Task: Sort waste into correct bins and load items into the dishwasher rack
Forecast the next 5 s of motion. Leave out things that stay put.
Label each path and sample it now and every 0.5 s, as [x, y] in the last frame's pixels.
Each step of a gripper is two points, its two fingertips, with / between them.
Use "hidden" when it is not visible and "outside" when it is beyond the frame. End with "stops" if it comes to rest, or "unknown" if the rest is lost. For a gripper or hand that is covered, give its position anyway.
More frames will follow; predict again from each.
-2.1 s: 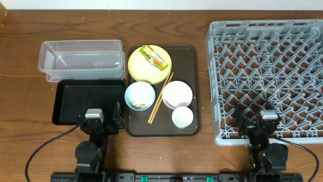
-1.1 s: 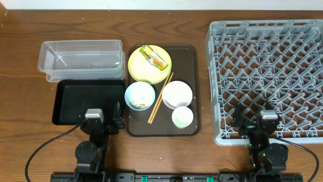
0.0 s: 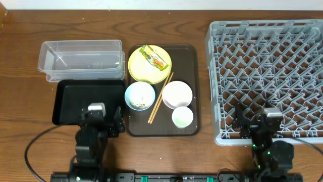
green and orange snack wrapper: [154, 58] [154, 58] [154, 58] [154, 58] [154, 58] [154, 58] [154, 58] [155, 59] [152, 66] [127, 43] [93, 59]
robot's left gripper: [95, 109]/[120, 108] [104, 107]/[129, 107] [105, 111]/[130, 111] [112, 90]/[135, 89] [124, 53]/[146, 54] [142, 55]/[160, 57] [141, 56]/[157, 58] [146, 55]/[154, 55] [149, 57]/[150, 57] [116, 32]/[116, 32] [83, 45]/[87, 43]
robot's right gripper: [237, 104]/[265, 103] [237, 100]/[265, 101] [232, 101]/[259, 102] [231, 101]/[257, 101] stops

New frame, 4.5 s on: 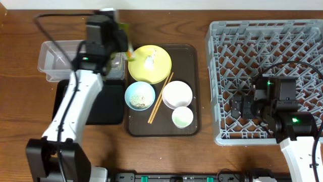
green and orange snack wrapper: [127, 43] [93, 59] [85, 63] stops
crumpled white tissue: [150, 60] [150, 60] [150, 60] [150, 60] [150, 60] [151, 56] [149, 45] hidden hidden hidden [98, 64]
robot's left gripper: [116, 32]/[116, 32] [83, 45]/[87, 43] [101, 40]/[114, 38] [139, 50]/[153, 54] [142, 64]/[151, 67] [145, 66]/[146, 66] [126, 47]/[127, 47] [98, 57]/[99, 56] [96, 60]/[105, 57] [120, 80]/[141, 78] [142, 86]/[158, 88]

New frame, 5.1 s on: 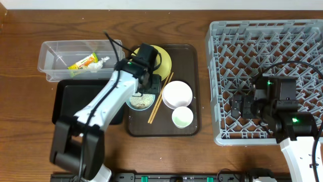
light blue bowl: [140, 96] [140, 94] [139, 94] [136, 96] [124, 94] [114, 94] [109, 90] [108, 86] stops
pile of rice: [140, 100] [140, 99] [139, 99] [136, 101] [123, 98] [109, 100] [104, 102] stops
robot's left gripper: [145, 87]/[158, 89] [152, 94]/[157, 95] [155, 96]/[156, 96] [154, 99]/[154, 99] [133, 90]/[133, 90] [114, 88]/[115, 87] [105, 81]/[105, 81] [101, 76]/[100, 76] [100, 76]/[100, 76] [100, 76]/[100, 76] [97, 76]/[97, 76]

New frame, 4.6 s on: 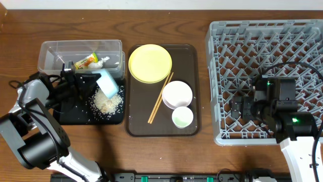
light blue bowl: [106, 83] [109, 85] [112, 86] [118, 89] [129, 96] [139, 101] stops
white cup: [182, 117] [182, 117] [182, 117] [182, 117] [182, 117] [182, 117] [182, 117] [182, 117] [180, 118] [173, 120] [167, 99]
robot's left gripper: [100, 76]/[100, 75] [97, 77]/[97, 76] [98, 77]/[98, 77] [132, 88]/[133, 88] [153, 102]/[154, 102] [150, 104]/[154, 105] [148, 103]/[159, 106] [162, 106]/[172, 110] [169, 116]/[177, 120] [168, 123]/[169, 123] [156, 94]/[157, 94]
robot's right gripper: [230, 103]/[256, 104] [230, 103]/[256, 104] [230, 103]/[256, 104] [230, 103]/[256, 104] [230, 103]/[256, 104] [230, 103]/[256, 104] [230, 104]/[256, 105] [230, 104]/[256, 105] [230, 104]/[256, 105] [230, 104]/[256, 105] [227, 97]/[252, 97]

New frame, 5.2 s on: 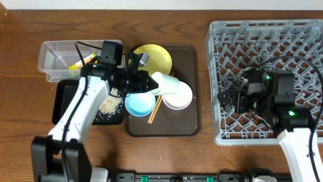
white cup: [165, 84] [174, 81] [174, 80] [173, 80] [172, 80] [174, 83] [192, 81] [220, 71] [261, 92] [265, 106] [264, 107]
robot's left gripper: [159, 85]/[159, 85] [169, 84]/[169, 84] [169, 83]/[169, 83] [169, 83]/[169, 83] [169, 83]/[169, 82] [160, 87]/[164, 84] [126, 87]/[134, 84] [116, 91]/[125, 89] stops
robot's right gripper: [216, 95]/[238, 93] [190, 98]/[198, 91] [178, 91]/[182, 78] [174, 89]/[176, 77] [173, 88]/[175, 78] [174, 90]/[178, 83] [189, 88]/[198, 84] [218, 78]/[232, 76] [257, 94]/[274, 98] [261, 106]/[277, 111] [255, 108]/[276, 115]

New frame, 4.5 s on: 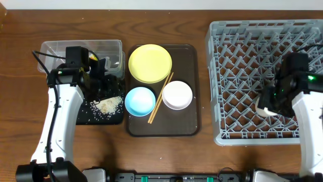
pale pink bowl: [177, 95] [177, 95] [177, 95] [177, 95] [177, 95] [176, 95] [181, 86] [195, 65] [229, 39] [254, 28] [271, 28]
robot's right gripper: [261, 106]/[277, 111] [255, 108]/[276, 115] [253, 106]/[277, 115] [229, 63]/[250, 65] [180, 80]/[197, 73] [183, 91]/[191, 89] [189, 92]/[189, 92] [210, 63]/[210, 63] [251, 31]/[251, 31] [273, 30]/[273, 30] [291, 28]/[291, 28]

